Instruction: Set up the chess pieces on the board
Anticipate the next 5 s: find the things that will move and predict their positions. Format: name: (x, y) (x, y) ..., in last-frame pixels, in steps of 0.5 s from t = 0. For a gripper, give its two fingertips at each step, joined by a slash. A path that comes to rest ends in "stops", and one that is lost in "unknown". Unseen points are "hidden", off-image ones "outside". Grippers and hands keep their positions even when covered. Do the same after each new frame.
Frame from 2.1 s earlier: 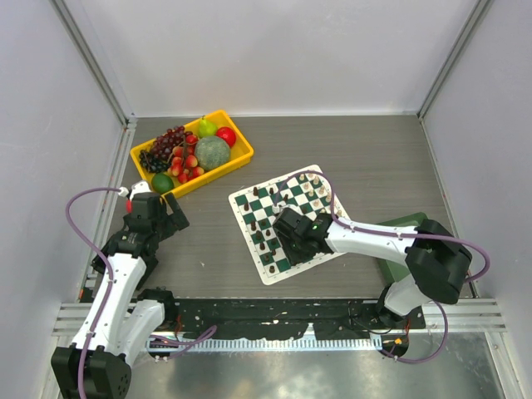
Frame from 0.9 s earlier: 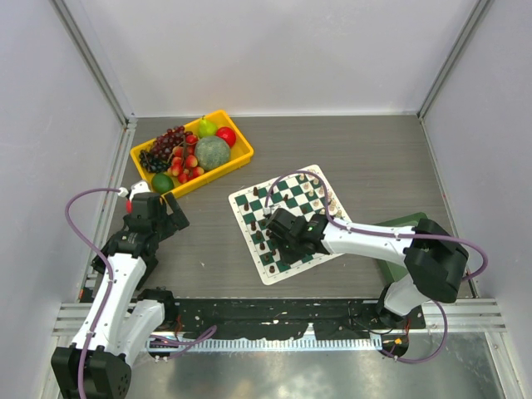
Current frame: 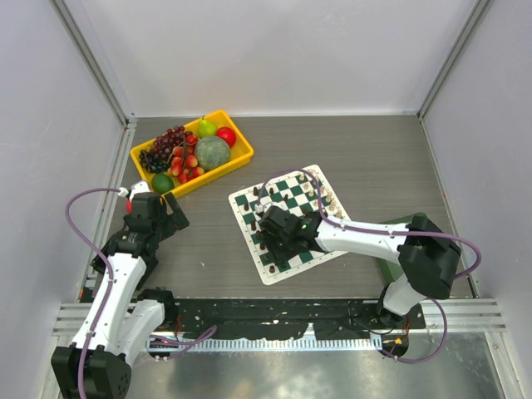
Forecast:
robot's right gripper: (274, 260)/(283, 255) (271, 247)/(280, 243) (272, 250)/(278, 247) (272, 250)/(275, 248) (273, 249)/(275, 248) (274, 248)/(276, 247) (276, 250)/(278, 249) (275, 251)/(279, 249) (274, 250)/(285, 245) (286, 206)/(300, 203) (272, 195)/(286, 193)

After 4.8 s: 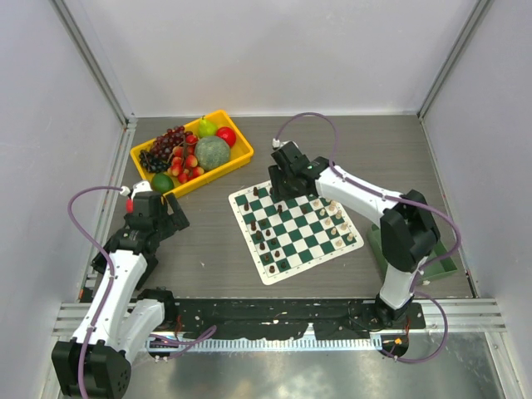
dark chess bishop: (255, 191) (255, 191) (255, 191) (255, 191) (255, 191) (255, 191) (255, 191) (255, 191) (253, 200) (250, 208) (250, 212)
robot's right gripper: (277, 197)/(291, 194) (265, 193)/(277, 189) (260, 190)/(272, 187) (251, 188)/(263, 184) (248, 190)/(258, 187) (250, 190)/(256, 188) (251, 190)/(257, 188) (254, 191)/(257, 190) (254, 197)/(257, 196) (249, 208)/(252, 206) (249, 212)/(251, 210)

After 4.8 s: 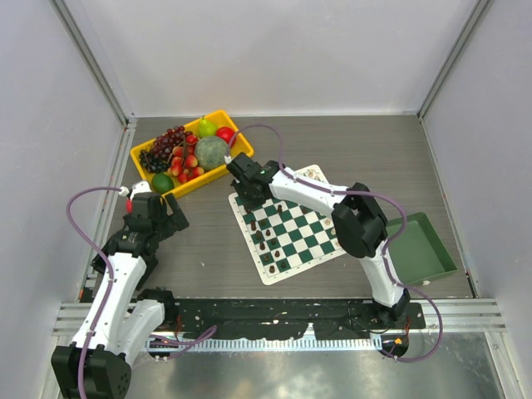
dark chess rook: (279, 209) (279, 209) (279, 209) (279, 209) (279, 209) (279, 209) (279, 209) (279, 209) (279, 209) (276, 203) (259, 189)
robot's right gripper: (248, 209)/(251, 208) (249, 212)/(251, 211) (248, 213)/(251, 211) (248, 215)/(251, 213) (245, 215)/(252, 211) (247, 209)/(257, 204) (274, 200)/(288, 196) (274, 207)/(285, 203) (276, 208)/(283, 206) (276, 205)/(279, 204) (256, 183)/(259, 182)

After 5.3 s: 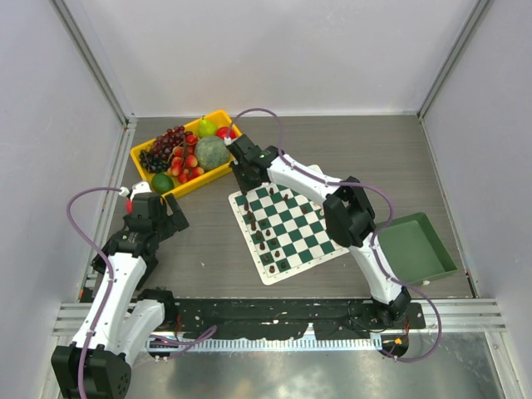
robot's right gripper: (243, 191)/(246, 189) (241, 198)/(244, 196) (239, 196)/(242, 194) (237, 199)/(244, 195) (232, 189)/(244, 183) (275, 178)/(290, 174) (295, 197)/(309, 195) (298, 196)/(308, 195) (299, 202)/(308, 201) (300, 206)/(307, 205) (301, 208)/(307, 207)

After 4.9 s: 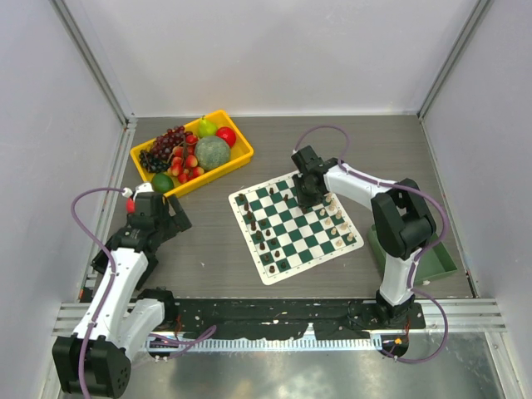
dark chess pawn: (305, 208) (291, 206) (277, 204) (265, 203) (262, 206) (260, 209) (259, 212) stops
robot's right gripper: (301, 208)/(307, 207) (303, 208)/(305, 208) (284, 203)/(286, 202) (265, 201)/(267, 200) (260, 203)/(263, 202) (258, 208)/(261, 207) (259, 212)/(261, 211) (255, 211)/(265, 207) (277, 187)/(288, 185) (281, 195)/(290, 193) (283, 196)/(289, 195)

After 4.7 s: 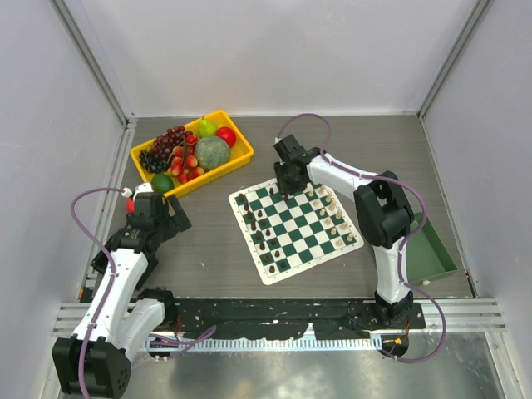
dark chess pawn: (286, 197) (286, 197) (284, 198) (268, 199) (258, 201) (256, 203) stops
robot's right gripper: (282, 195)/(290, 193) (283, 197)/(288, 196) (284, 197)/(286, 196) (268, 201)/(270, 200) (258, 200)/(260, 199) (254, 201)/(257, 200) (253, 204)/(259, 202) (251, 196)/(263, 191) (263, 180)/(277, 177) (267, 188)/(276, 186) (269, 190)/(275, 189)

